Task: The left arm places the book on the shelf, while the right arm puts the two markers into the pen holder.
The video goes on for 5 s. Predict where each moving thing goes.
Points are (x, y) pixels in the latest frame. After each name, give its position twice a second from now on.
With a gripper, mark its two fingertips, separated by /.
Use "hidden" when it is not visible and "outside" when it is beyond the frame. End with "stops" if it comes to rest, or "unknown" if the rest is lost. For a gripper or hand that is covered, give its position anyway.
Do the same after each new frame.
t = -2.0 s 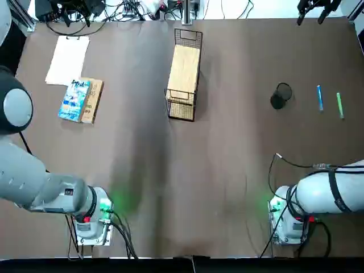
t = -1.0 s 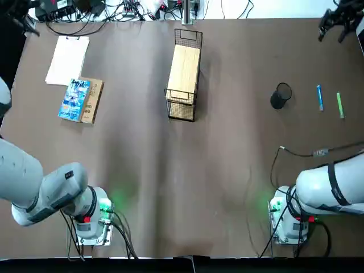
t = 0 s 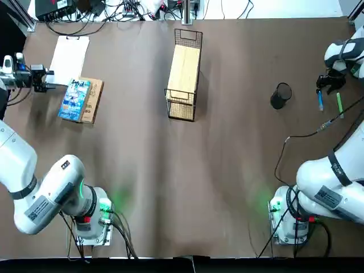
blue book: (75, 101) (75, 101) (75, 101) (76, 101) (76, 100) (73, 91) (76, 76) (96, 65) (125, 63) (153, 61) (166, 62)
blue marker: (320, 98) (320, 98) (321, 99) (313, 83) (305, 69) (298, 65) (288, 72) (286, 75) (283, 85) (281, 93) (281, 93)
left gripper: (55, 87)/(54, 73) (63, 97)/(63, 84) (65, 99)/(67, 85) (68, 98)/(70, 88) (69, 93)/(70, 90) (64, 83)/(65, 81) (65, 69)/(66, 66) (86, 57)/(87, 54) (115, 55)/(116, 52) (143, 53)/(144, 50) (155, 54)/(157, 51)
right gripper: (317, 92)/(328, 94) (317, 94)/(323, 94) (318, 94)/(321, 94) (308, 78)/(311, 79) (303, 61)/(305, 63) (299, 58)/(300, 60) (290, 65)/(291, 67) (289, 67)/(290, 70) (289, 67)/(291, 71) (290, 66)/(293, 71) (309, 62)/(311, 65)

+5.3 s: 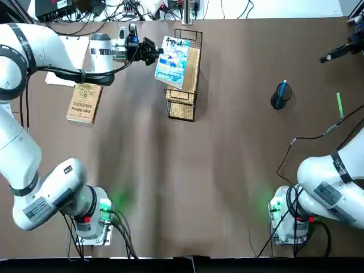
blue book: (173, 62) (179, 63) (180, 66) (179, 68) stops
green marker: (340, 106) (340, 106) (340, 106) (340, 106) (340, 106) (329, 92) (318, 78) (301, 64) (293, 73) (288, 84) (284, 95)
left gripper: (162, 54)/(163, 51) (167, 56)/(169, 53) (169, 60)/(170, 57) (168, 62)/(169, 58) (168, 68)/(169, 55) (156, 70)/(156, 55) (141, 72)/(143, 56) (113, 70)/(123, 57) (87, 47)/(104, 42) (71, 26)/(92, 24) (72, 25)/(93, 23)
right gripper: (320, 59)/(321, 62) (339, 73)/(341, 76) (349, 86)/(357, 86) (338, 96)/(344, 98) (337, 99)/(341, 100) (325, 84)/(329, 85) (314, 69)/(316, 71) (301, 55)/(302, 57) (297, 65)/(297, 67) (294, 72)/(296, 74) (295, 67)/(298, 71)

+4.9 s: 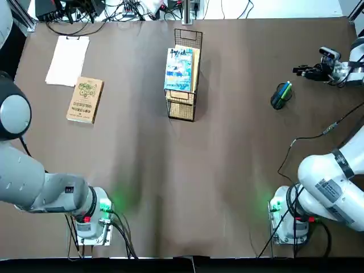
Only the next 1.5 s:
right gripper: (293, 70)/(296, 74) (300, 60)/(303, 63) (305, 49)/(308, 53) (296, 37)/(305, 42)

